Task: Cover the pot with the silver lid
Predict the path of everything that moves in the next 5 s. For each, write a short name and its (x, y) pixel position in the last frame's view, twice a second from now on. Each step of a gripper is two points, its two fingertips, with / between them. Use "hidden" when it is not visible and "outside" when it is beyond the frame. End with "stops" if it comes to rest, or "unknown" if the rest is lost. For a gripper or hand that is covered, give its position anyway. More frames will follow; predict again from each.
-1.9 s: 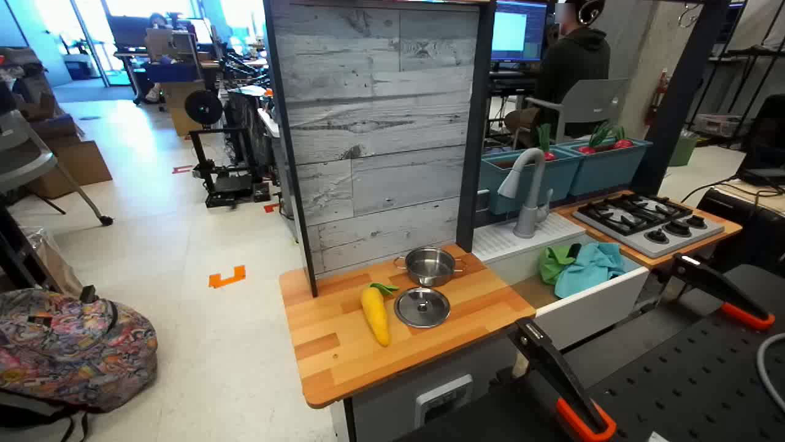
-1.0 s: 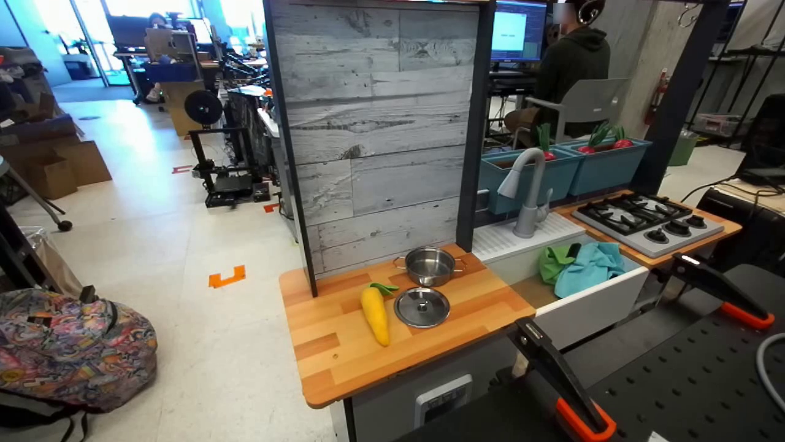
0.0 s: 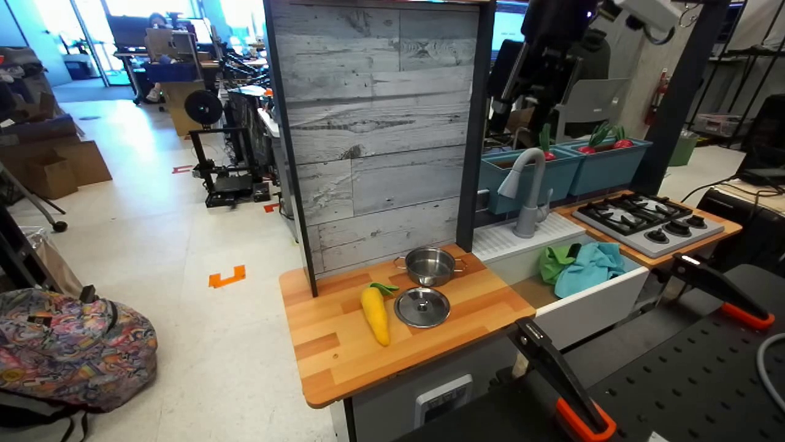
gripper: (533, 132)/(498, 133) (528, 147)/(494, 149) (524, 156)/(490, 159) (508, 193)/(470, 206) (476, 235)/(435, 257) (457, 258)/(420, 279) (439, 276)/(405, 299) (427, 286)/(394, 309) (425, 295)/(393, 318) (425, 295)/(393, 319) (434, 295)/(402, 318)

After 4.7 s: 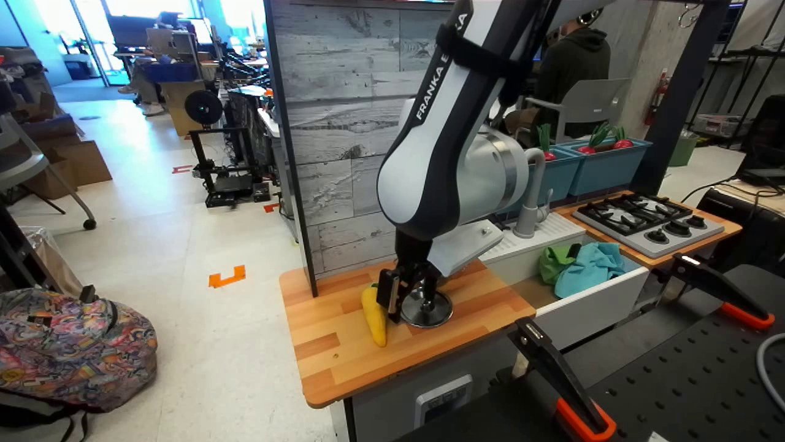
silver lid: (424, 307) (424, 307) (424, 307) (424, 307) (424, 307) (424, 307) (423, 307) (417, 309) (422, 302) (427, 296) (434, 281)
gripper: (428, 295)/(396, 319) (438, 293)/(406, 315) (443, 284)/(411, 306) (439, 286)/(407, 308) (435, 290)/(403, 313) (438, 290)/(406, 314) (436, 295)/(407, 316) (425, 300)/(414, 308) (422, 300)/(415, 305) (423, 301)/(417, 306) (437, 273)/(431, 278)

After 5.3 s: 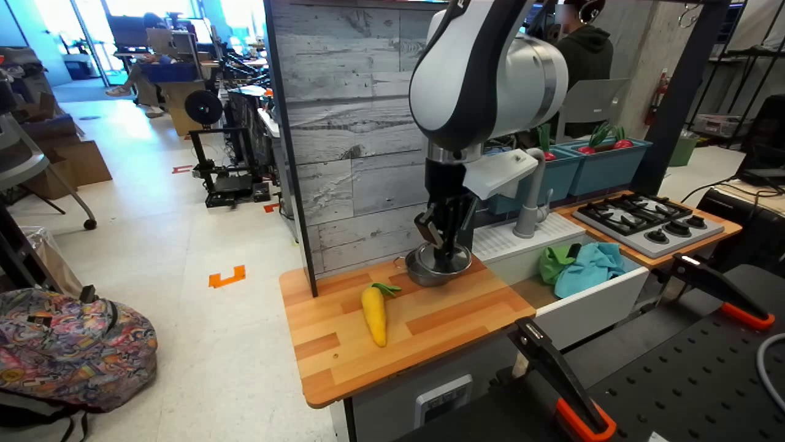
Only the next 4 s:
silver lid: (444, 258) (446, 247) (440, 255) (436, 263) (434, 265) (427, 262) stops
gripper: (447, 252)/(441, 256) (452, 241)/(446, 245) (444, 251)/(438, 255) (442, 258)/(436, 262) (440, 261)/(434, 265) (430, 258)/(423, 262) (428, 253)/(414, 261) (437, 244)/(406, 261) (437, 233)/(404, 251)

